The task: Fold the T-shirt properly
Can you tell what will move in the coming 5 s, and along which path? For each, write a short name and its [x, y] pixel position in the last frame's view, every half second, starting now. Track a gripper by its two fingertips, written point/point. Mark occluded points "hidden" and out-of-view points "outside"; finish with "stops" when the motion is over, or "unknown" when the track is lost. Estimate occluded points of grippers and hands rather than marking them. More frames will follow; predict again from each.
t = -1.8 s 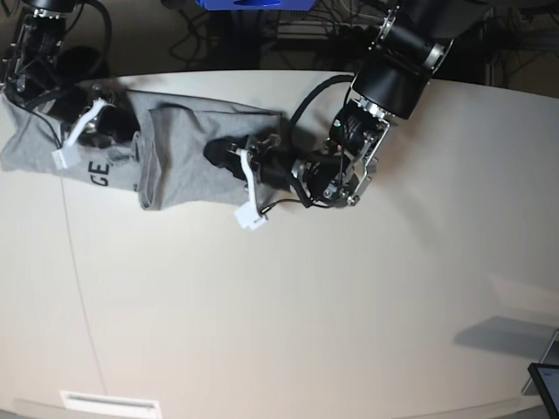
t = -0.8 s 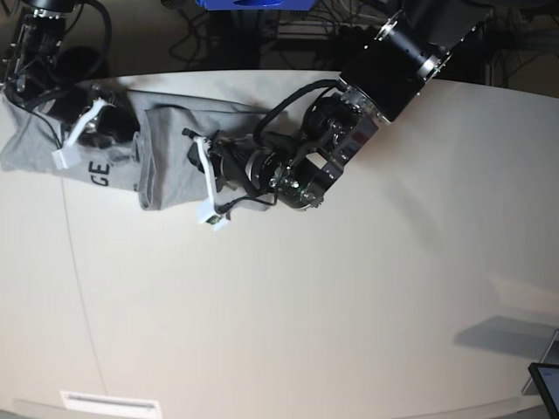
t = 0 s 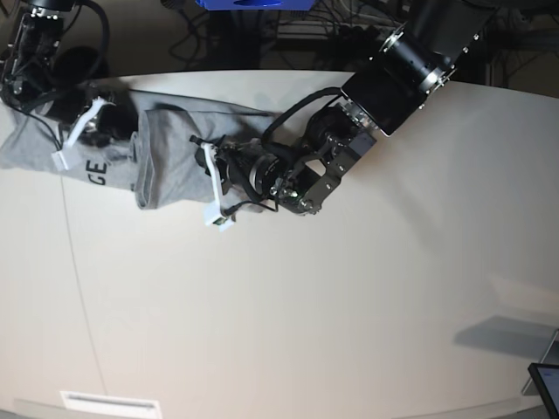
grey T-shirt with black lettering: [144, 147] [144, 147] [171, 157] [195, 165] [199, 166] [199, 166] [199, 168] [204, 175] [207, 178] [213, 182] [232, 188]
robot's left gripper: [212, 140]/[212, 140] [222, 142]/[222, 142] [264, 161]/[264, 161] [285, 162]/[285, 162] [289, 160]/[289, 160] [288, 160]/[288, 160] [286, 162]/[286, 162] [287, 165]/[287, 165] [291, 169]/[291, 169] [291, 168]/[291, 168] [320, 183]/[320, 183]
robot's right gripper: [132, 133]/[130, 134] [75, 167]/[65, 169] [71, 161]/[61, 162] [71, 152]/[61, 154] [73, 156]/[64, 156] [104, 167]/[104, 167] [99, 164]/[99, 164] [104, 180]/[104, 180] [112, 186]/[111, 186] [103, 188]/[103, 188] [100, 199]/[100, 199]

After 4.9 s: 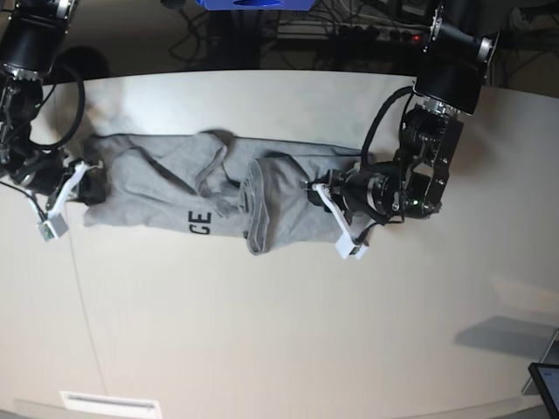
grey T-shirt with black lettering: [230, 189] [239, 186] stops
robot's left gripper: [317, 181]/[317, 181] [321, 176]/[321, 176] [345, 214]/[343, 213] [438, 185]/[438, 185] [440, 169]/[423, 171] [446, 172]/[445, 172] [432, 167]/[432, 167] [424, 171]/[424, 171] [423, 172]/[423, 172] [422, 173]/[422, 173] [417, 175]/[417, 175]
robot's right gripper: [100, 200]/[100, 200] [100, 199]/[100, 199] [105, 199]/[105, 199] [101, 199]/[101, 199] [60, 184]/[60, 184] [60, 182]/[59, 182] [58, 185]/[48, 182] [73, 182]/[62, 176] [91, 188]/[80, 182] [98, 189]/[88, 184] [101, 192]/[87, 184]

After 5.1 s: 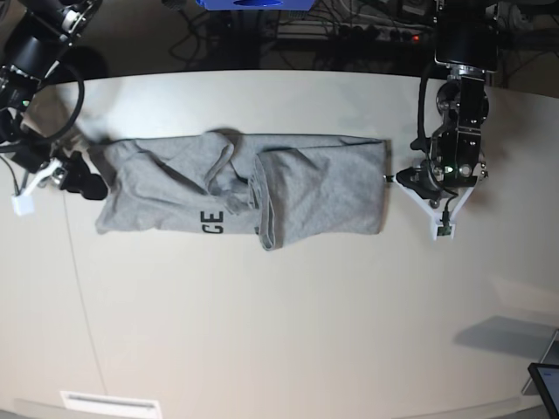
grey T-shirt with black lettering: [241, 186] [241, 186] [241, 186] [241, 186] [236, 186] [223, 186] [212, 186] [207, 189] [199, 189] stops
robot's left gripper: [413, 176]/[413, 176] [403, 182]/[402, 182] [402, 183]/[402, 183] [401, 183]/[401, 183] [396, 184]/[395, 184] [378, 186]/[377, 186] [344, 189]/[344, 189] [336, 189]/[335, 188] [320, 190]/[319, 190] [308, 187]/[307, 187] [327, 190]/[327, 190]
robot's right gripper: [103, 192]/[89, 184] [123, 196]/[110, 188] [128, 192]/[116, 182] [132, 193]/[118, 180] [134, 186]/[126, 178] [111, 184]/[110, 182] [97, 186]/[95, 184] [89, 201]/[88, 200] [101, 206]/[99, 206] [112, 206]/[110, 205] [118, 213]/[116, 212]

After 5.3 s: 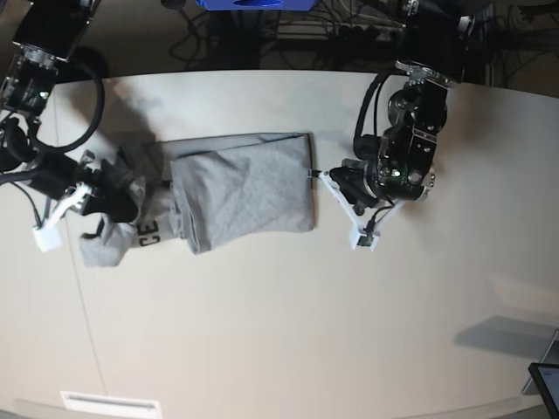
grey T-shirt with black lettering: [203, 190] [208, 191] [212, 191] [216, 192] [220, 192] [226, 192] [233, 193] stops
robot's left gripper: [341, 183]/[341, 183] [346, 176]/[345, 176] [350, 172]/[350, 172] [349, 169]/[349, 169] [330, 164]/[329, 164] [307, 162]/[307, 162] stops
robot's right gripper: [130, 216]/[129, 216] [148, 215]/[146, 214] [159, 215]/[157, 214] [163, 215]/[161, 215] [170, 211]/[169, 211] [194, 206]/[193, 206] [213, 207]/[212, 207] [216, 207]/[215, 207] [236, 201]/[235, 200] [241, 195]/[240, 194] [241, 195]/[239, 194]

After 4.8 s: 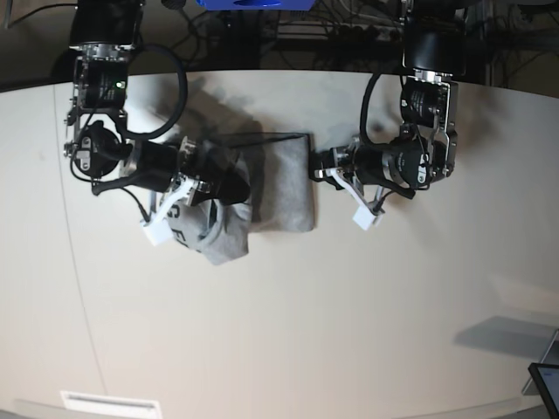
robot's right gripper: [241, 195]/[239, 195] [246, 195]/[235, 189] [256, 193]/[243, 182] [235, 212]/[235, 212] [233, 223]/[233, 223] [255, 205]/[255, 205] [263, 229]/[263, 229] [206, 240]/[206, 239] [192, 224]/[192, 223] [199, 220]/[198, 220] [228, 228]/[228, 228]

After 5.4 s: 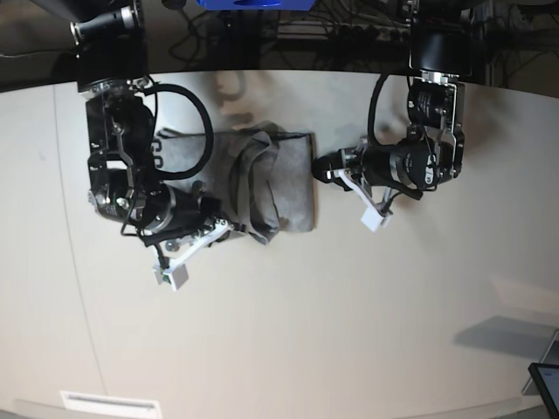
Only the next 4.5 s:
robot's left gripper: [315, 165]/[315, 165] [316, 165]/[315, 165] [316, 165]/[315, 165] [316, 165]/[315, 165] [316, 165]/[315, 165] [322, 155]/[322, 155] [318, 112]/[318, 112] [283, 85]/[283, 85] [296, 129]/[296, 129] [292, 159]/[292, 159]
robot's right gripper: [225, 232]/[224, 232] [243, 209]/[243, 209] [253, 198]/[252, 198] [253, 184]/[253, 184] [247, 160]/[247, 159] [245, 205]/[244, 205] [182, 264]/[181, 263] [158, 252]/[158, 252] [158, 244]/[158, 244] [158, 240]/[158, 240]

